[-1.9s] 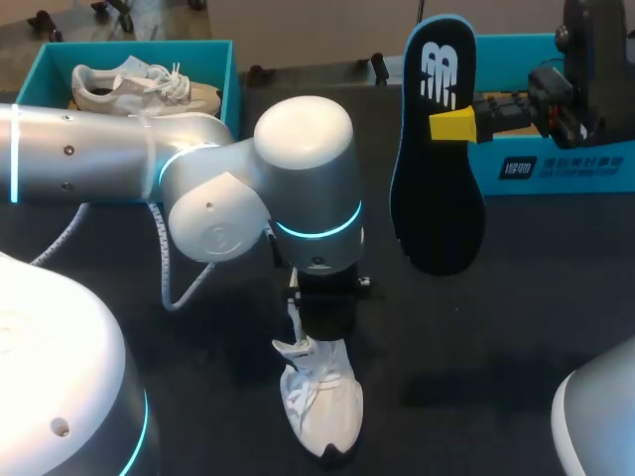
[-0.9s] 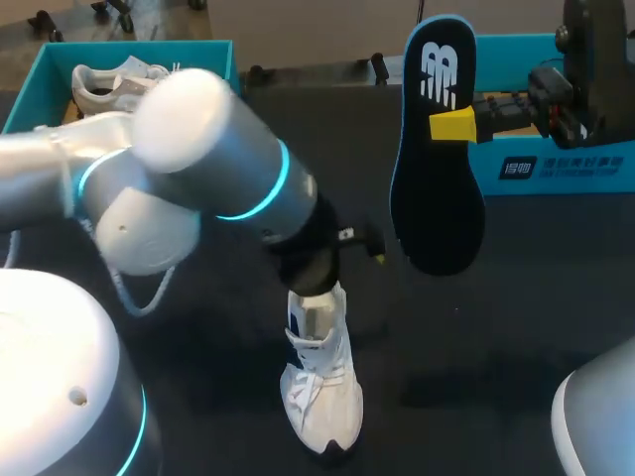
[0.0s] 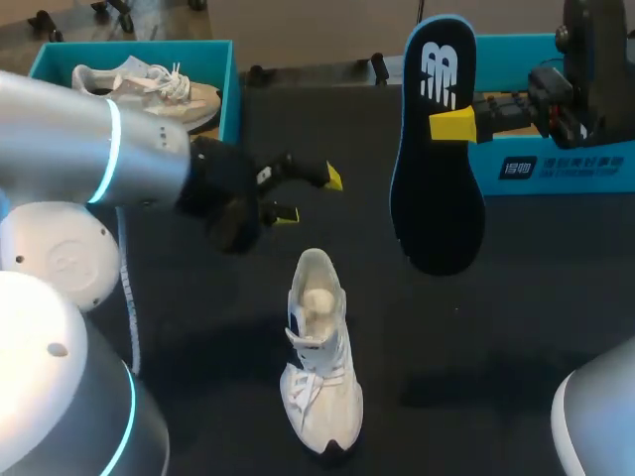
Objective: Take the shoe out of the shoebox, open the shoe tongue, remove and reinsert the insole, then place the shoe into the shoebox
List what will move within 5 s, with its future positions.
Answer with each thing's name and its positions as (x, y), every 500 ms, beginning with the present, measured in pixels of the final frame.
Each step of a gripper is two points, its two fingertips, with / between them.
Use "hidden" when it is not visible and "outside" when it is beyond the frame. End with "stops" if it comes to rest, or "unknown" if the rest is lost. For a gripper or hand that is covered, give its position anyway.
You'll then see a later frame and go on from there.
black and blue insole: (438, 153) (438, 153) (439, 155) (418, 140) (397, 126) (384, 119) (382, 124) (379, 130) (376, 128) stops
robot's left gripper: (337, 184)/(299, 213) (321, 137)/(303, 174) (313, 110)/(311, 155) (317, 98)/(317, 145) (317, 97)/(317, 144) (317, 97)/(317, 144) (318, 96)/(317, 144) (318, 96)/(317, 144) (318, 96)/(317, 144) (324, 102)/(323, 148) (345, 105)/(343, 150)
robot's right gripper: (431, 129)/(431, 128) (431, 129)/(431, 128) (431, 131)/(431, 130) (407, 107)/(407, 106) (396, 91)/(396, 91) (364, 73)/(364, 74) (377, 77)/(377, 78) (370, 91)/(370, 92) (359, 87)/(359, 88) stops

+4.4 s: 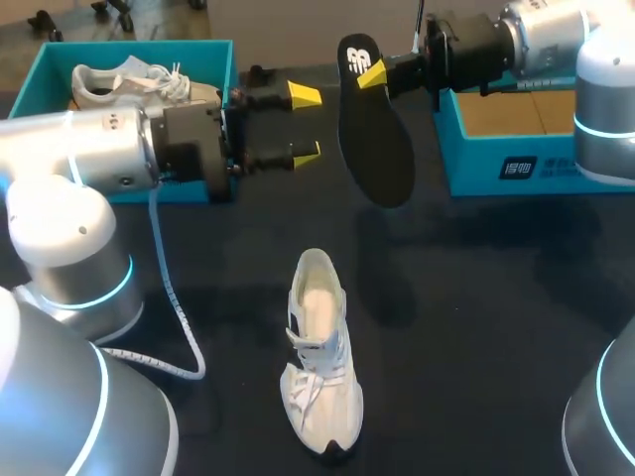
black and blue insole: (374, 125) (374, 125) (374, 125) (374, 125) (374, 123) (374, 120) (376, 117) (376, 119) (347, 137) (304, 161) (285, 156)
robot's left gripper: (319, 100)/(318, 146) (341, 105)/(339, 150) (350, 105)/(348, 150) (373, 104)/(369, 140) (369, 105)/(367, 124) (368, 112)/(366, 124) (369, 115)/(368, 118) (371, 115)/(371, 118) (345, 130)/(345, 133) (299, 154)/(300, 159) (272, 153)/(272, 158)
robot's right gripper: (359, 87)/(359, 88) (359, 87)/(359, 88) (359, 87)/(359, 88) (359, 87)/(359, 88) (359, 87)/(359, 88) (359, 87)/(359, 88) (359, 87)/(359, 88) (359, 83)/(361, 91) (386, 70)/(389, 113) (404, 71)/(407, 120) (404, 71)/(407, 120)

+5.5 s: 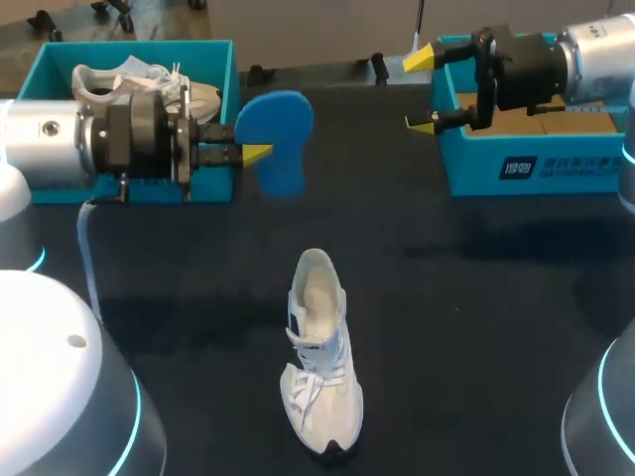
black and blue insole: (276, 139) (283, 152) (288, 168) (293, 182) (300, 200) (308, 217) (315, 222) stops
robot's left gripper: (271, 142)/(271, 146) (281, 155)/(281, 158) (284, 163)/(284, 164) (287, 177)/(287, 175) (291, 193)/(291, 190) (301, 200)/(300, 197) (309, 199)/(309, 196) stops
robot's right gripper: (404, 71)/(407, 120) (404, 71)/(407, 120) (404, 71)/(407, 120) (404, 72)/(407, 120) (404, 71)/(407, 120) (392, 72)/(409, 114) (369, 60)/(407, 93) (348, 87)/(402, 108) (310, 106)/(372, 116) (278, 122)/(344, 124) (269, 105)/(336, 110)

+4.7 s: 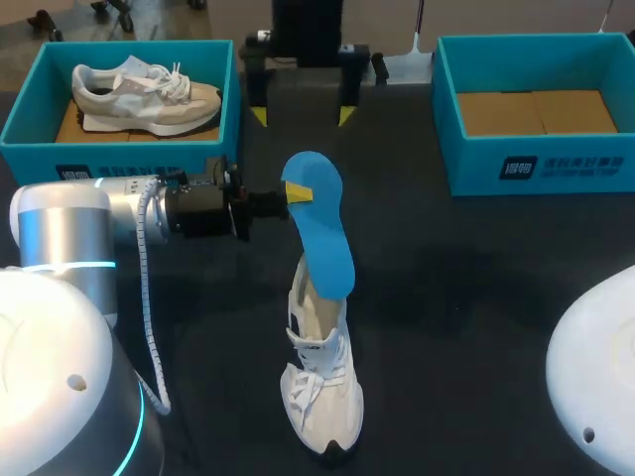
black and blue insole: (319, 221) (319, 221) (319, 221) (319, 221) (319, 221) (318, 220) (308, 198) (289, 169) (284, 151) (285, 145) (289, 152)
robot's left gripper: (312, 198)/(312, 195) (312, 198)/(312, 195) (312, 198)/(312, 195) (312, 198)/(312, 195) (312, 198)/(312, 195) (312, 198)/(312, 195) (303, 181)/(303, 179) (286, 167)/(287, 167) (285, 156)/(285, 157) (279, 148)/(279, 151) (278, 153)/(278, 157)
robot's right gripper: (267, 124)/(334, 122) (290, 92)/(356, 103) (331, 80)/(389, 106) (354, 87)/(397, 128) (365, 88)/(388, 139) (374, 94)/(382, 147) stops

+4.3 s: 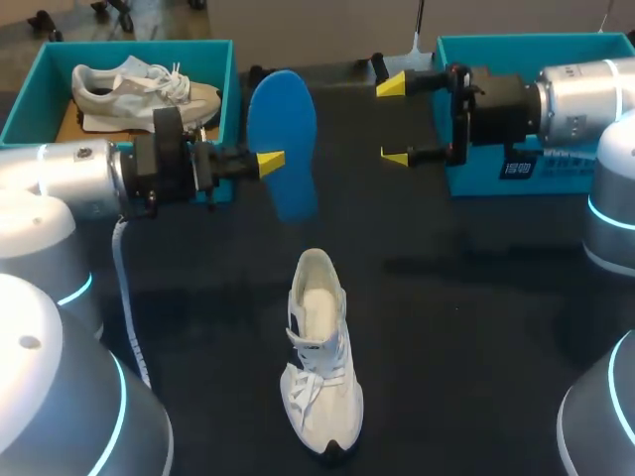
black and blue insole: (284, 142) (288, 149) (292, 157) (293, 162) (286, 158) (291, 154) (296, 153) (301, 156) (303, 157) stops
robot's left gripper: (282, 152)/(283, 155) (278, 152)/(279, 155) (279, 151)/(279, 155) (287, 158)/(287, 162) (278, 154)/(277, 157) (283, 149)/(283, 151) (291, 149)/(291, 151) (295, 155)/(295, 157) (298, 153)/(298, 156) stops
robot's right gripper: (377, 96)/(381, 149) (377, 96)/(381, 149) (377, 96)/(381, 150) (376, 96)/(381, 149) (376, 96)/(381, 149) (361, 114)/(369, 165) (340, 138)/(350, 186) (324, 140)/(335, 184) (315, 162)/(320, 181) (310, 161)/(315, 181) (306, 162)/(312, 181)

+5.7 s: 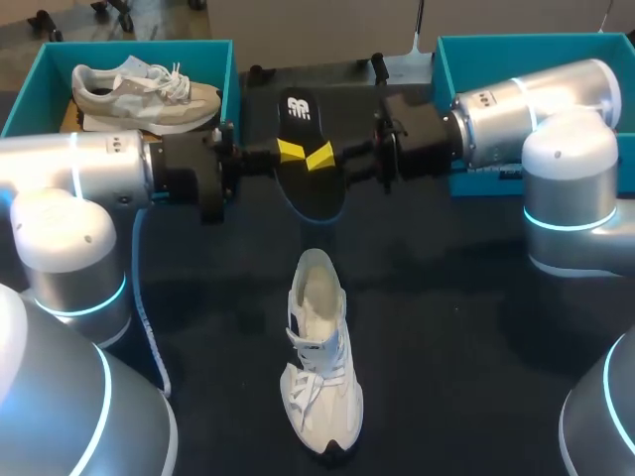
black and blue insole: (309, 159) (312, 160) (315, 161) (317, 162) (320, 165) (315, 160) (315, 160) (318, 163) (322, 176) (324, 189) (323, 190)
robot's left gripper: (303, 155)/(303, 157) (303, 155)/(302, 157) (304, 156)/(303, 158) (298, 147)/(295, 171) (286, 143)/(272, 192) (263, 153)/(252, 211) (264, 153)/(247, 211) (259, 202)/(244, 259) (255, 225)/(241, 280) (261, 243)/(251, 294) (269, 263)/(260, 310)
robot's right gripper: (307, 168)/(311, 180) (307, 171)/(309, 176) (309, 173)/(310, 175) (317, 176)/(317, 178) (322, 179)/(322, 181) (315, 182)/(315, 182) (316, 181)/(316, 182) (322, 192)/(322, 193) (325, 200)/(326, 200) (323, 221)/(324, 221) (322, 224)/(322, 224)

